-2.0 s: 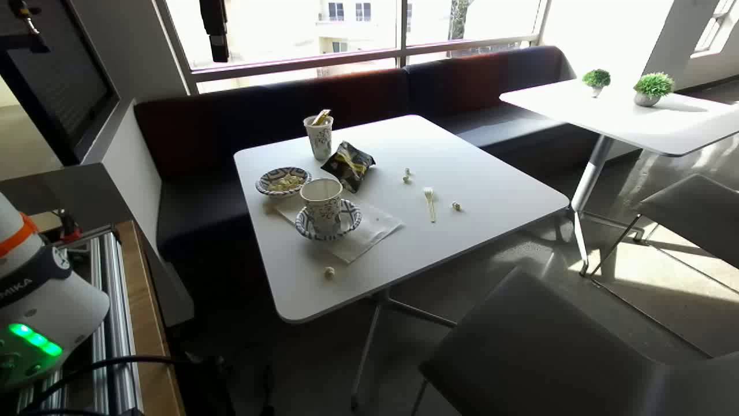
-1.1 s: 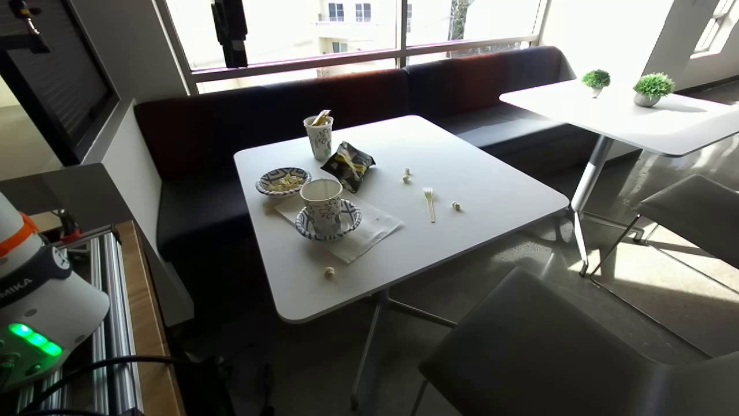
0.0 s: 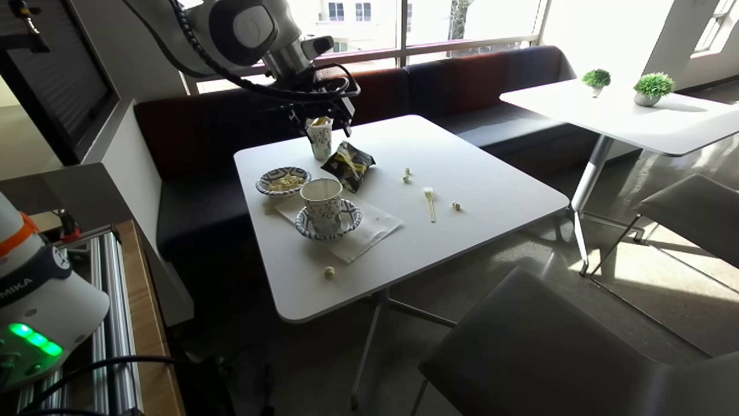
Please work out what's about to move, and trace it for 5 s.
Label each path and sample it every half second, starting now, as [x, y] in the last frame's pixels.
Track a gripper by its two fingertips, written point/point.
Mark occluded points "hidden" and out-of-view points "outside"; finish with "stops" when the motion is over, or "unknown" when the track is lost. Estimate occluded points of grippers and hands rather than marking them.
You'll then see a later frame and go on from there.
black and yellow snack bag: [349, 165] [349, 165] [349, 165] [349, 165] [349, 165] [349, 165] [352, 165] [352, 164] [349, 152] [346, 139] [349, 127]
gripper: [348, 135]/[316, 142] [348, 142]/[316, 150] [358, 149]/[326, 160] [359, 167]/[329, 179] [367, 165]/[339, 180] [361, 170]/[341, 182] [359, 172]/[350, 179] [353, 176]/[353, 177] [332, 161]/[332, 161] [320, 141]/[320, 141] [340, 125]/[340, 125]

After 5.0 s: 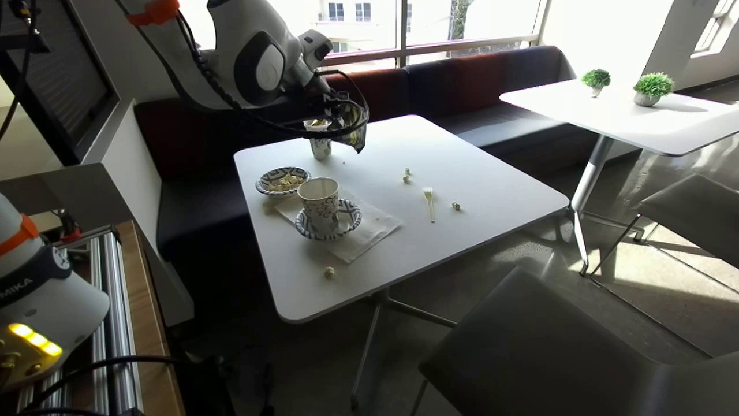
black and yellow snack bag: [349, 127] [340, 150] [332, 156] [351, 153] [371, 150] [387, 148] [388, 150] [389, 152] [383, 158] stops
popcorn piece: [408, 172] [408, 172] [408, 172] [408, 172] [408, 172] [408, 172] hidden hidden [419, 171] stops
gripper: [340, 125]/[340, 125] [318, 148]/[317, 148] [322, 149]/[322, 149] [345, 129]/[344, 129] [361, 124]/[360, 124] [393, 118]/[392, 119] [393, 128]/[393, 128] [392, 137]/[392, 137] [357, 161]/[357, 161] [364, 165]/[363, 166] [365, 162]/[350, 174]

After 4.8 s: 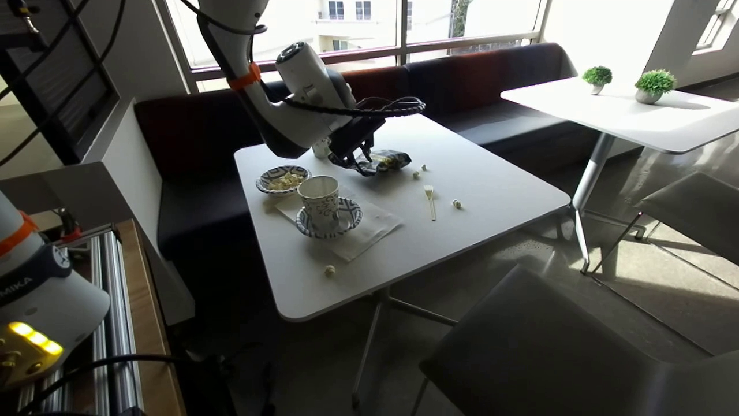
gripper: [368, 162]/[359, 170] [360, 170]/[343, 181] [363, 170]/[361, 171] [352, 175]/[352, 175] [355, 175]/[355, 175] [357, 176]/[357, 176] [357, 176]/[357, 176] [364, 172]/[363, 172] [361, 178]/[361, 178] [358, 176]/[358, 177] [363, 173]/[363, 173]

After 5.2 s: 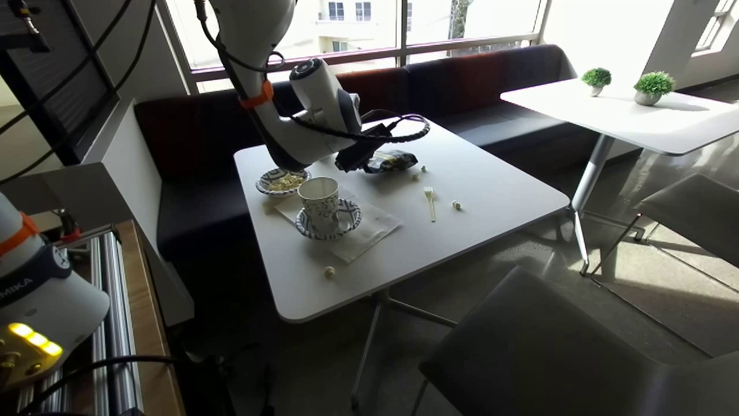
black and yellow snack bag: [391, 162] [397, 159] [402, 157] [405, 157] [405, 157] [408, 154] stops
gripper: [366, 170]/[366, 170] [372, 172]/[372, 172] [381, 166]/[381, 166] [389, 165]/[389, 166] [393, 170]/[393, 170] [399, 160]/[399, 160] [398, 157]/[397, 157] [399, 154]/[394, 160] [404, 147]/[387, 165] [402, 150]/[389, 164] [393, 154]/[381, 166]

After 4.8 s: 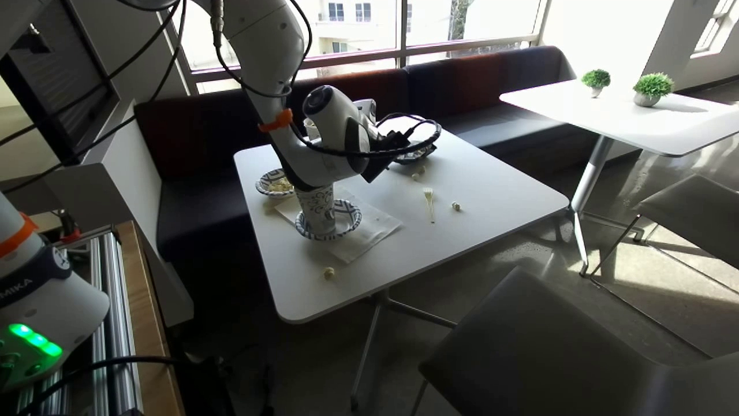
black and yellow snack bag: [411, 151] [410, 151] [410, 151] [410, 151] [410, 151] [411, 151] [414, 149] [408, 146] [395, 146] [385, 156] [374, 164]
gripper: [394, 159]/[386, 167] [394, 133]/[376, 155] [392, 127]/[377, 154] [403, 122]/[391, 149] [412, 132]/[401, 157] [408, 143]/[400, 161] [414, 151]/[413, 154] [406, 151]/[406, 151] [388, 148]/[387, 149] [364, 162]/[363, 162] [336, 167]/[336, 167]

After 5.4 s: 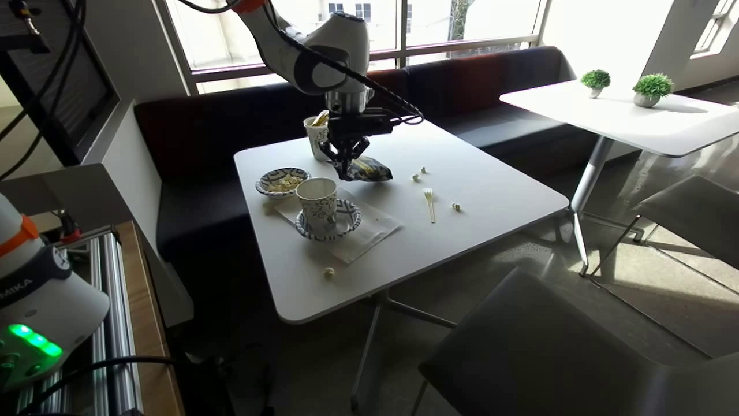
black and yellow snack bag: [365, 170] [361, 163] [357, 157] [367, 139] [374, 137] [376, 152] [377, 167] [374, 176] stops
gripper: [345, 172]/[345, 172] [353, 175]/[352, 175] [352, 137]/[352, 137] [367, 97]/[366, 97] [375, 107]/[374, 107] [384, 122]/[383, 122] [379, 155]/[379, 156] [372, 169]/[372, 169] [362, 180]/[362, 180] [362, 180]/[362, 180] [362, 170]/[362, 170]

